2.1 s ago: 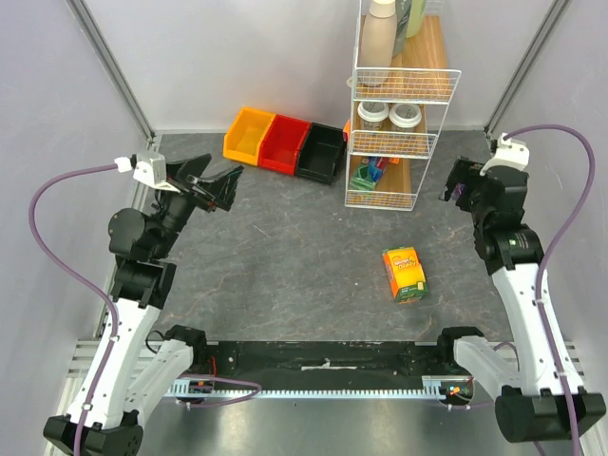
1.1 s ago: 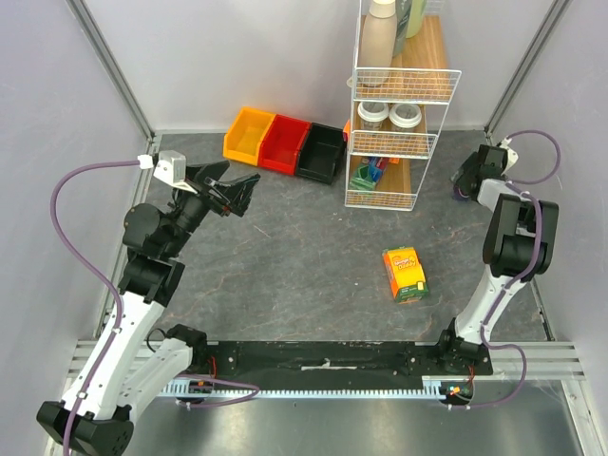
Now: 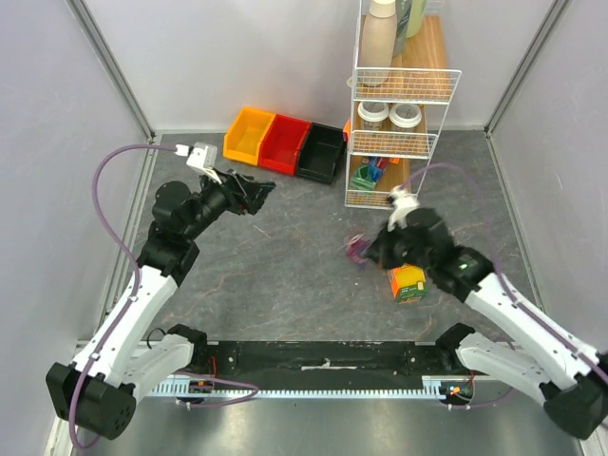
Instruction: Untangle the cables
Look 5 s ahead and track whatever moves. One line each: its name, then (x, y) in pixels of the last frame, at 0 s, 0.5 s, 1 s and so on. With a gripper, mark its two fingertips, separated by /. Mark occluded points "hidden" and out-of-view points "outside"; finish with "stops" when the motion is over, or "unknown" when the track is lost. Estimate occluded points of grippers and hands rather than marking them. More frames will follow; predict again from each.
short purple cable: (358, 249) (318, 278) (311, 288) (309, 291) (308, 291) (307, 289) (302, 276) (290, 260) (283, 252) (261, 240) (225, 222)
long purple cable: (358, 249) (318, 278) (311, 288) (309, 291) (308, 292) (307, 291) (308, 285) (304, 280) (291, 275) (297, 271) (319, 268)
long purple cable: (358, 250) (319, 280) (311, 290) (309, 293) (308, 293) (307, 292) (309, 286) (305, 281) (292, 277) (298, 274) (320, 273)
red cable: (356, 247) (316, 276) (311, 285) (309, 289) (308, 290) (306, 289) (304, 285) (298, 287) (290, 279) (299, 277) (323, 279)
white cable: (356, 248) (315, 276) (311, 285) (309, 289) (308, 290) (306, 288) (302, 286) (294, 288) (288, 280) (298, 278) (322, 281)
robot's left gripper: (255, 178)/(274, 183) (283, 244)/(294, 250) (298, 285)/(308, 289) (300, 277)/(310, 279) (308, 274)/(314, 274) (312, 271)/(312, 271) (293, 251)/(293, 251) (270, 224)/(270, 224) (273, 212)/(273, 212) (275, 212)/(275, 212) (254, 197)/(254, 197)
robot's right gripper: (365, 253)/(365, 253) (313, 282)/(318, 280) (323, 287)/(333, 283) (324, 287)/(334, 282) (322, 291)/(331, 287) (315, 292)/(323, 288) (323, 280)/(323, 280) (331, 286)/(337, 283) (304, 305)/(318, 290) (283, 283)/(298, 273) (310, 285)/(310, 285)

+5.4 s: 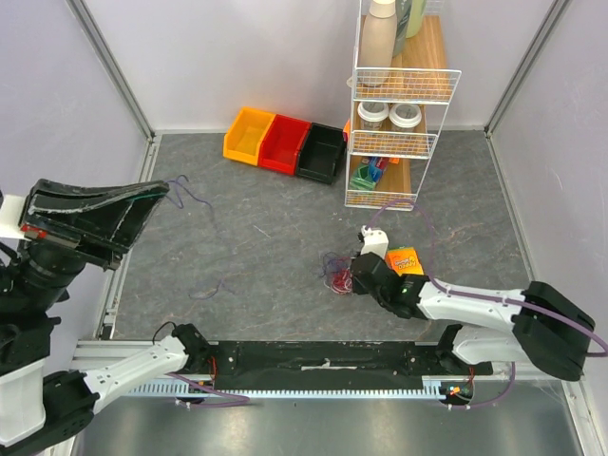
short purple cable: (198, 209) (268, 223) (277, 246) (286, 268) (270, 273) (290, 211) (316, 163) (326, 141) (320, 122) (321, 133) (323, 145)
robot's left gripper: (171, 179)/(171, 179) (270, 205)/(270, 205) (262, 231)/(262, 231) (264, 240)/(264, 240) (262, 243)/(262, 243) (280, 177)/(280, 177) (298, 112)/(298, 112) (318, 103)/(318, 103) (307, 86)/(307, 86) (312, 102)/(312, 102) (311, 136)/(323, 130)
robot's right gripper: (352, 275)/(353, 275) (340, 281)/(358, 274) (319, 271)/(340, 258) (285, 268)/(292, 260) (277, 266)/(286, 254) (337, 264)/(350, 256) (374, 262)/(388, 256) (375, 261)/(390, 254) (372, 261)/(387, 255) (371, 259)/(386, 253) (374, 258)/(391, 252)

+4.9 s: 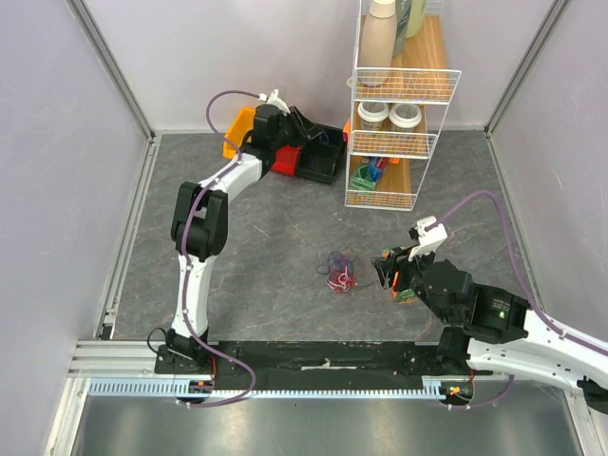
long purple cable: (335, 265) (335, 265) (335, 265) (335, 265) (341, 265) (342, 268) (337, 266) (303, 255) (243, 249) (239, 245) (241, 243)
long purple cable: (340, 272) (340, 272) (340, 272) (340, 272) (342, 273) (341, 276) (340, 273) (332, 275) (318, 281) stops
robot's left gripper: (318, 131)/(321, 129) (295, 140)/(315, 128) (297, 244)/(313, 241) (315, 285)/(325, 286) (322, 272)/(337, 275) (331, 267)/(346, 271) (327, 261)/(327, 261) (268, 230)/(268, 230) (183, 207)/(183, 207) (208, 208)/(208, 208) (214, 212)/(214, 212)
robot's right gripper: (372, 259)/(389, 253) (394, 249)/(412, 245) (364, 283)/(384, 278) (343, 281)/(359, 278) (343, 285)/(343, 285) (343, 288)/(343, 288) (347, 290)/(347, 290) (354, 293)/(354, 293) (357, 291)/(357, 291) (344, 292)/(356, 285) (279, 264)/(292, 244)

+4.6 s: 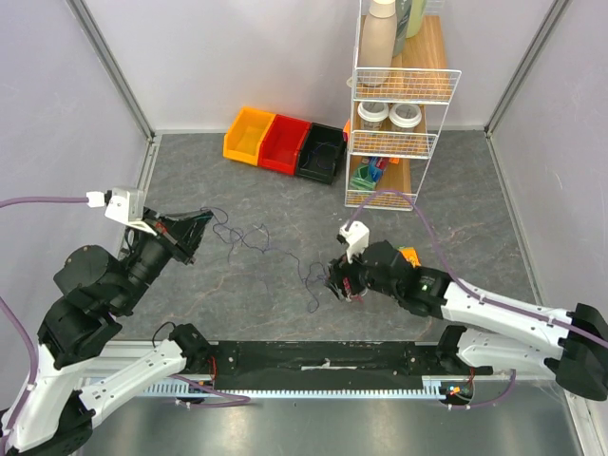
long purple cable: (244, 243) (239, 243) (230, 237) (213, 235) (267, 231) (289, 161) (315, 138) (323, 121) (324, 127) (321, 142) (319, 146)
long purple cable: (318, 284) (317, 285) (318, 285) (320, 286) (321, 287) (326, 295) stops
robot's left gripper: (212, 209)/(212, 209) (214, 212)/(214, 212) (192, 215)/(192, 215) (197, 210)/(197, 210) (258, 203)/(258, 203) (280, 146)/(280, 146) (304, 108)/(304, 108) (315, 92)/(315, 92) (319, 105)/(319, 105) (309, 135)/(309, 135) (300, 132)/(300, 132)
robot's right gripper: (325, 281)/(343, 266) (275, 263)/(286, 246) (304, 256)/(304, 256) (343, 285)/(344, 284) (343, 293)/(360, 282) (352, 289)/(369, 279) (356, 286)/(374, 275) stops

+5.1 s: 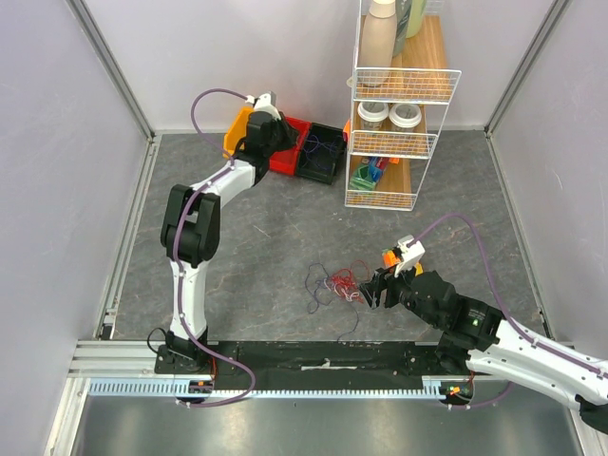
long purple cable: (326, 295) (326, 295) (326, 295) (326, 295) (326, 295) (326, 295) (326, 295) (329, 298) (331, 300) (323, 289) (309, 271)
red cable: (348, 280) (348, 280) (348, 280) (347, 280) (345, 280) (344, 280) (344, 280) (344, 280) (346, 280) (343, 278) (336, 273)
robot's left gripper: (298, 132)/(298, 132) (290, 131)/(290, 131) (322, 125)/(322, 125) (312, 149)/(321, 147) (291, 165)/(305, 162) (301, 281)/(311, 282) (305, 278)/(315, 279) (310, 300)/(320, 301) (301, 308)/(314, 308) (311, 315)/(320, 316) (307, 309)/(307, 309)
robot's right gripper: (357, 284)/(376, 274) (357, 284)/(376, 275) (356, 285)/(375, 275) (356, 287)/(375, 277) (348, 291)/(367, 282) (341, 302)/(358, 296) (342, 301)/(358, 296) (346, 301)/(363, 295) (351, 312)/(369, 306) (353, 318)/(369, 312) (359, 318)/(359, 318)

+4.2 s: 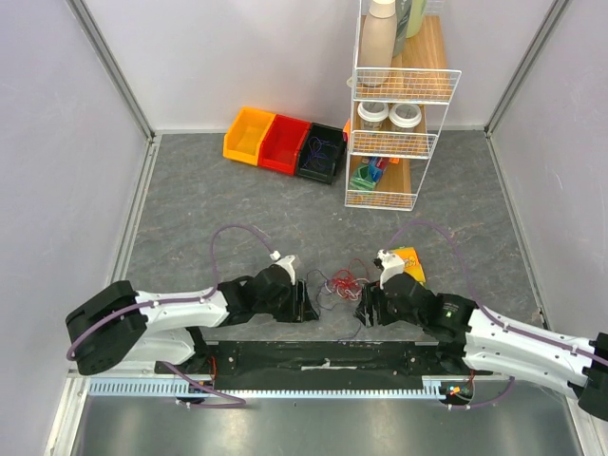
long purple cable: (332, 299) (317, 281) (303, 264) (290, 247) (289, 243) (285, 242) (289, 264) (295, 285) (295, 273) (293, 269) (290, 274)
red cable: (347, 280) (340, 276) (333, 271) (327, 265) (338, 282) (348, 296) stops
white cable: (345, 288) (340, 287) (335, 285) (325, 281) (336, 292) (362, 308) stops
robot's left gripper: (304, 316)/(317, 317) (314, 316)/(316, 317) (285, 275)/(285, 275) (171, 223)/(171, 223) (110, 236)/(110, 236) (109, 235)/(109, 235) (229, 233)/(229, 233) (280, 263)/(280, 263) (289, 282)/(289, 282) (272, 277)/(298, 284) (269, 267)/(291, 264)
robot's right gripper: (355, 314)/(373, 307) (351, 321)/(364, 316) (359, 301)/(359, 301) (402, 255)/(402, 255) (451, 244)/(451, 244) (438, 240)/(438, 240) (342, 262)/(342, 262) (294, 274)/(294, 274) (300, 278)/(300, 278) stops

